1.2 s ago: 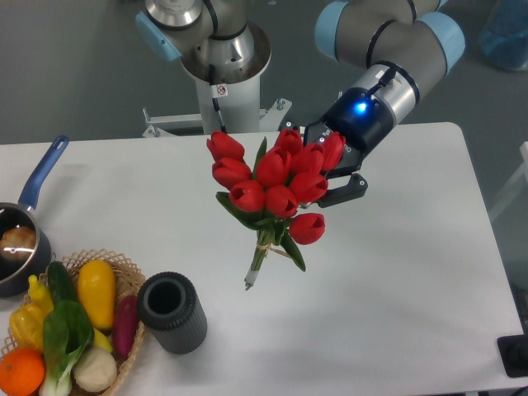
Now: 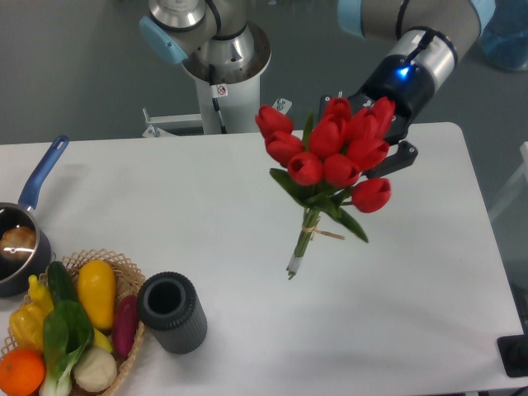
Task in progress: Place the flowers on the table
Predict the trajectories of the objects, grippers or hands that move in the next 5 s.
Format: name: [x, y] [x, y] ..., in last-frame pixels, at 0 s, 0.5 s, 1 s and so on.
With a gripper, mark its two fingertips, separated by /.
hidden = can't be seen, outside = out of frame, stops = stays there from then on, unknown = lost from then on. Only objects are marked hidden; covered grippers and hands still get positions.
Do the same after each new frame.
red tulip bouquet: [327, 167] [344, 177] [338, 202] [324, 225] [293, 238] [273, 246] [272, 244] [272, 244] [267, 247] [262, 251] [262, 254]
gripper: [332, 193]/[313, 180] [358, 197]/[339, 188] [383, 200]/[364, 194] [346, 224]/[331, 218] [309, 232]/[297, 224] [297, 236]/[286, 228] [295, 233]/[285, 224] [297, 230]/[287, 221] [286, 238]/[277, 228] [281, 243]/[270, 230] [280, 245]/[266, 230]

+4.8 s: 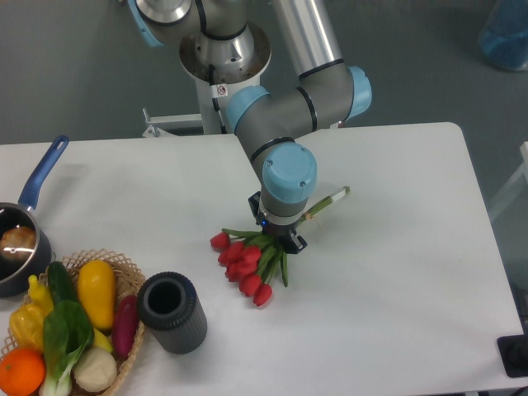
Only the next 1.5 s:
gripper: [280, 244]/[267, 230] [280, 246]/[266, 230] [296, 254]/[266, 222] [306, 253]/[270, 226]

